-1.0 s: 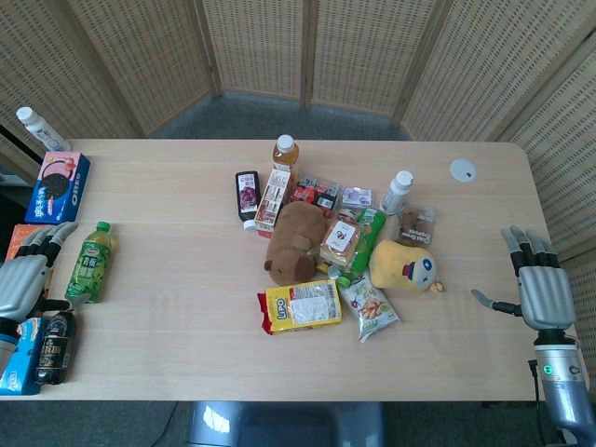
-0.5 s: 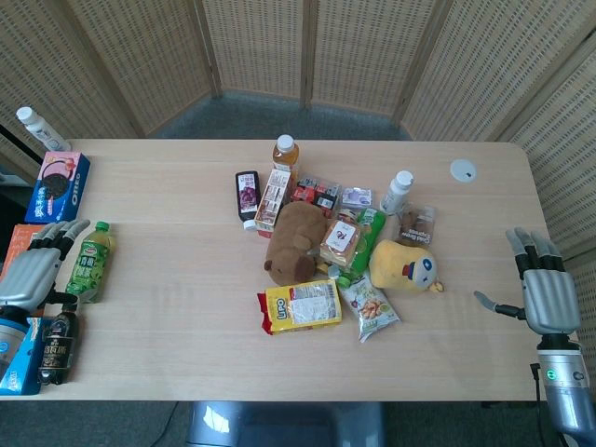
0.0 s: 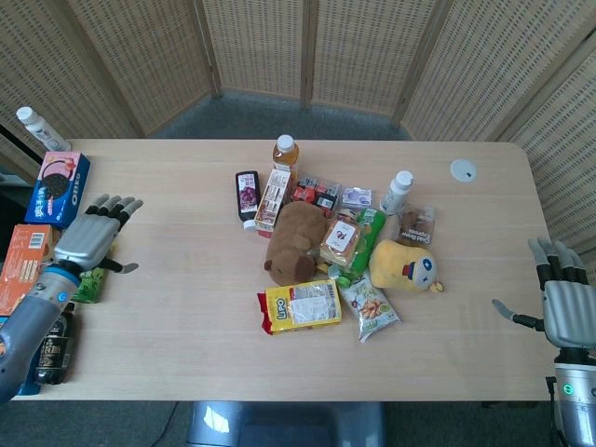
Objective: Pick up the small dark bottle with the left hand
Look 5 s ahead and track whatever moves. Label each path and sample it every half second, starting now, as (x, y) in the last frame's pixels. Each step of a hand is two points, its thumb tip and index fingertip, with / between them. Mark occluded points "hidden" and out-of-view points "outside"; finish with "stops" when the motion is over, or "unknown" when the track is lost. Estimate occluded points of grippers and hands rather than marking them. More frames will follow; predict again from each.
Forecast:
small dark bottle with white cap: (248, 199) (248, 199) (248, 199) (248, 199) (243, 201) (235, 211) (233, 228) stops
left robot hand: (138, 265)/(143, 201) (194, 238)/(194, 183) (233, 228)/(232, 179) (264, 233)/(263, 184) (259, 242)/(257, 195) (249, 256)/(250, 209) (237, 286)/(248, 234) (216, 277)/(235, 222) (212, 257)/(237, 208) (224, 255)/(251, 211) (221, 257)/(250, 217)
right robot hand: (493, 301)/(531, 240) (516, 306)/(559, 246) (536, 311)/(586, 252) (555, 320)/(594, 262) (552, 318)/(594, 260) (542, 313)/(594, 253) (531, 308)/(583, 248) (528, 309)/(579, 249) (543, 316)/(594, 255) (552, 320)/(594, 260) (554, 322)/(594, 263)

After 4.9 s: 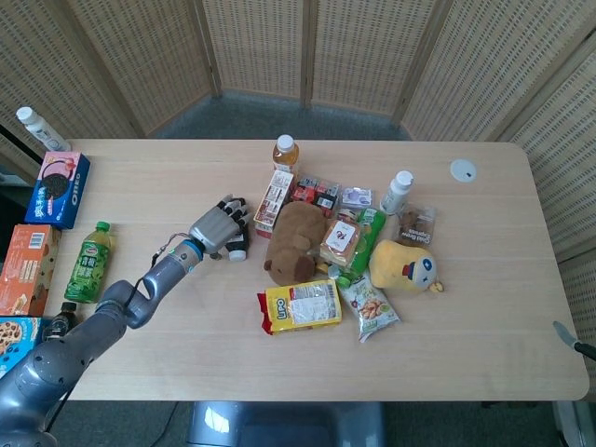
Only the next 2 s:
small dark bottle with white cap: (237, 228) (231, 234) (223, 237) (216, 226) (195, 196)
left robot hand: (222, 257)/(251, 215) (219, 258)/(245, 224) (216, 257)/(241, 229) (215, 245)/(239, 213) (198, 218)/(218, 175)
right robot hand: (554, 322)/(594, 263) (554, 323)/(594, 263) (553, 323)/(594, 264) (546, 319)/(594, 261) (527, 315)/(577, 257)

